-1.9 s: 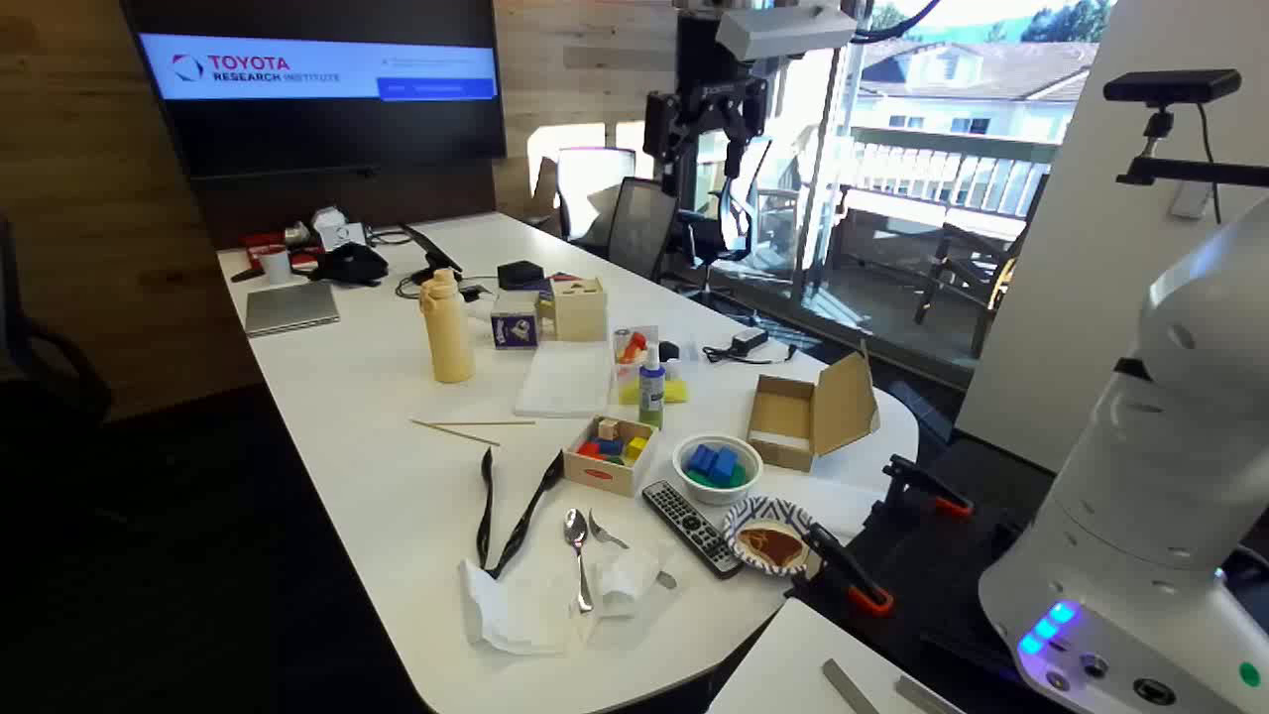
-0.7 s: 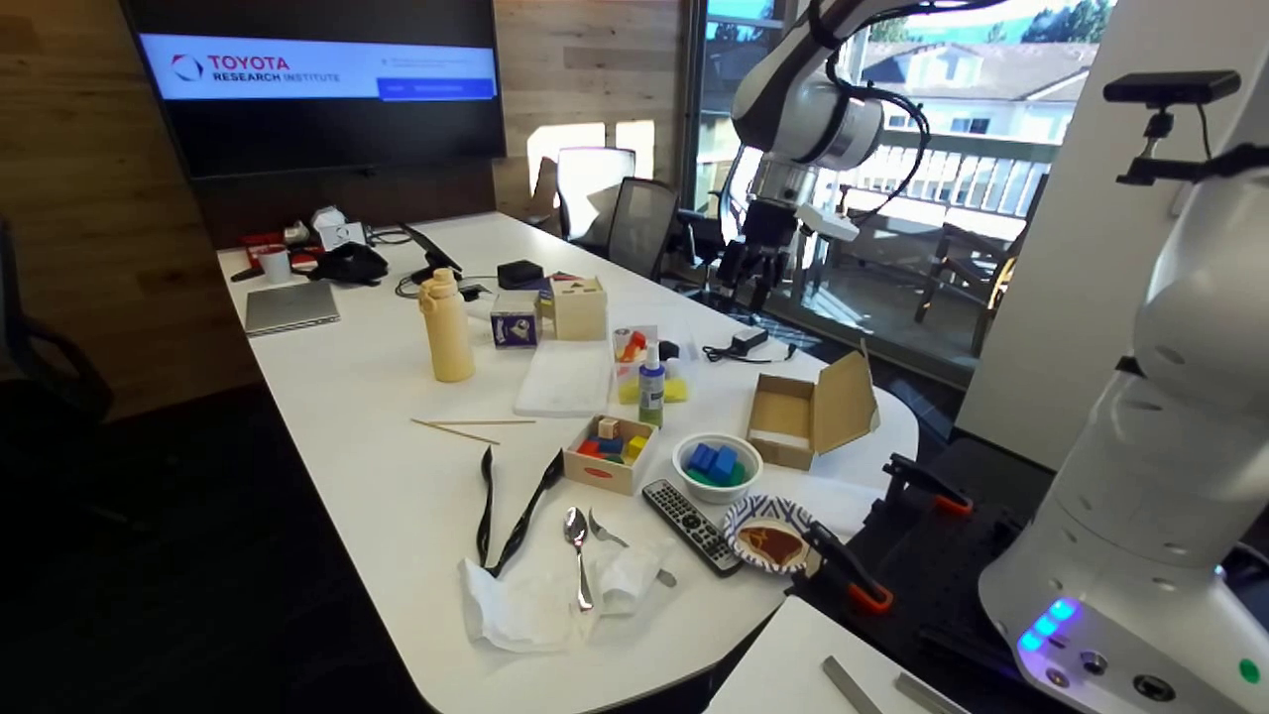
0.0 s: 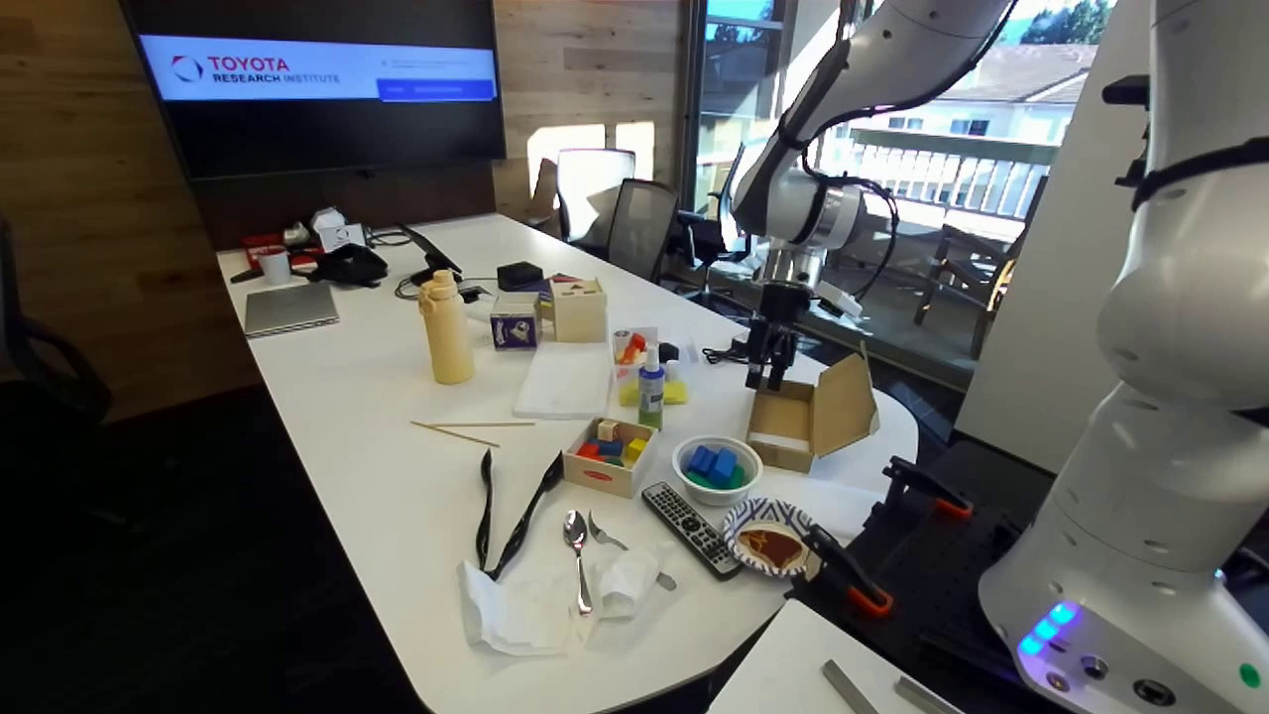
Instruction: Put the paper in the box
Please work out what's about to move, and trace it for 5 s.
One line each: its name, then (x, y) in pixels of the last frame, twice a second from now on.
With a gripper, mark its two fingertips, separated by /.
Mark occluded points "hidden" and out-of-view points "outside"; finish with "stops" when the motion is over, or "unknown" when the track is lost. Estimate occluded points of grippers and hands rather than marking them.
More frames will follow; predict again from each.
brown cardboard box with lid: (811, 415) (811, 415) (811, 415) (812, 415) (814, 415) (812, 411) (808, 407) (809, 405) (813, 409) (829, 414) (841, 424)
gripper: (773, 389)/(754, 388) (785, 432)/(765, 429) (784, 447)/(764, 444) (787, 451)/(766, 448) (792, 459)/(771, 455) (792, 465)/(769, 460) (783, 455)/(758, 453) (776, 451)/(749, 455) (777, 459)/(753, 459) (805, 462)/(784, 459) (805, 463)/(784, 464)

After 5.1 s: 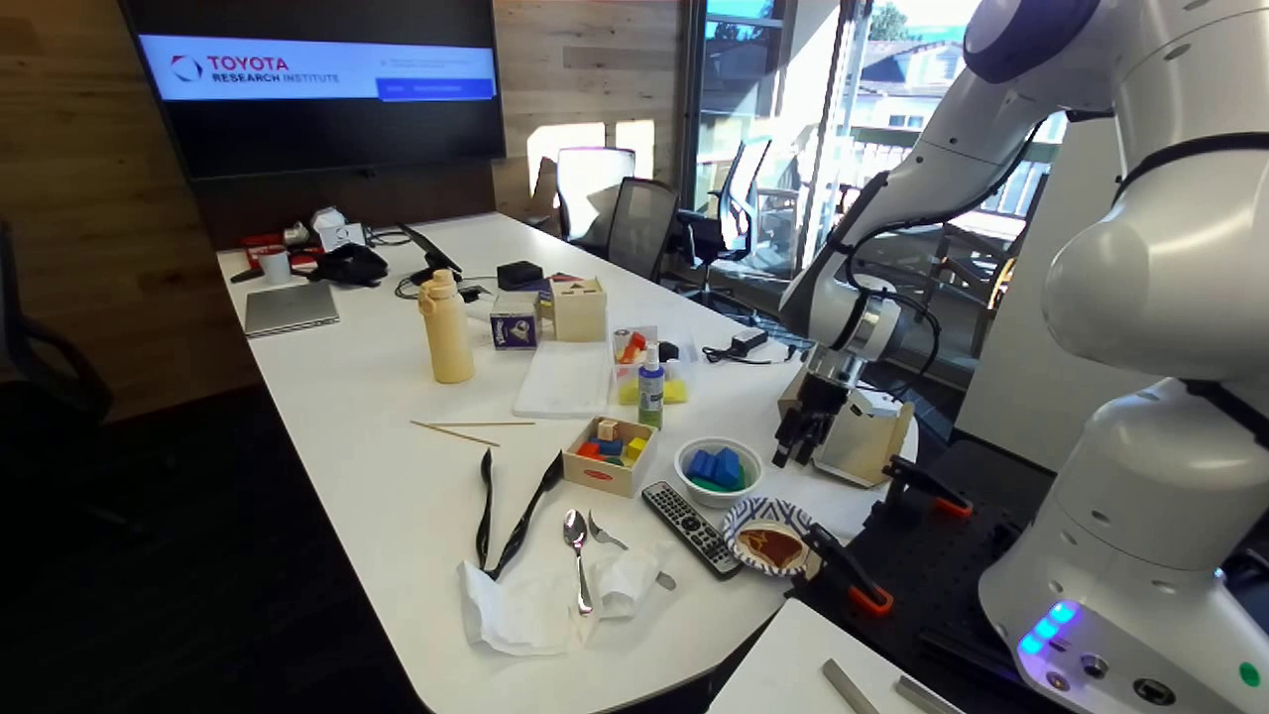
white sheet of paper: (835, 512) (835, 512) (835, 512) (837, 509) (845, 500) (856, 485) (864, 439) (873, 402) (882, 392) (890, 383) (879, 369)
gripper: (802, 463)/(782, 466) (799, 474)/(783, 483) (797, 482)/(787, 491) (790, 487)/(787, 490) (808, 483)/(808, 483) (831, 467)/(831, 467) (839, 419)/(839, 419) (856, 390)/(856, 390) (879, 381)/(879, 381) (881, 382)/(881, 382) (876, 362)/(876, 362)

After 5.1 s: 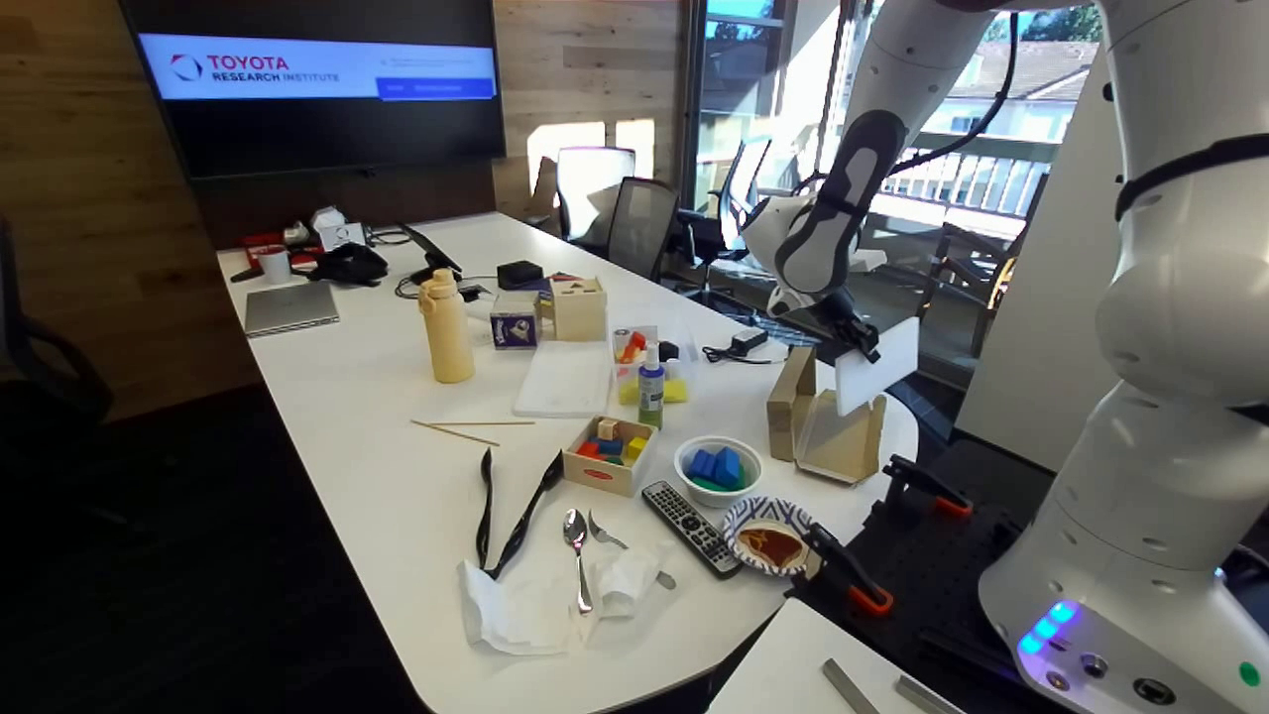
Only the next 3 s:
white sheet of paper: (876, 367) (839, 389) (816, 398) (803, 404) (801, 408) (790, 407) (803, 411)
gripper: (874, 360)/(874, 360) (842, 378)/(842, 378) (817, 385)/(817, 385) (804, 383)/(804, 383) (798, 386)/(804, 386) (775, 384)/(806, 389) (774, 379)/(818, 387)

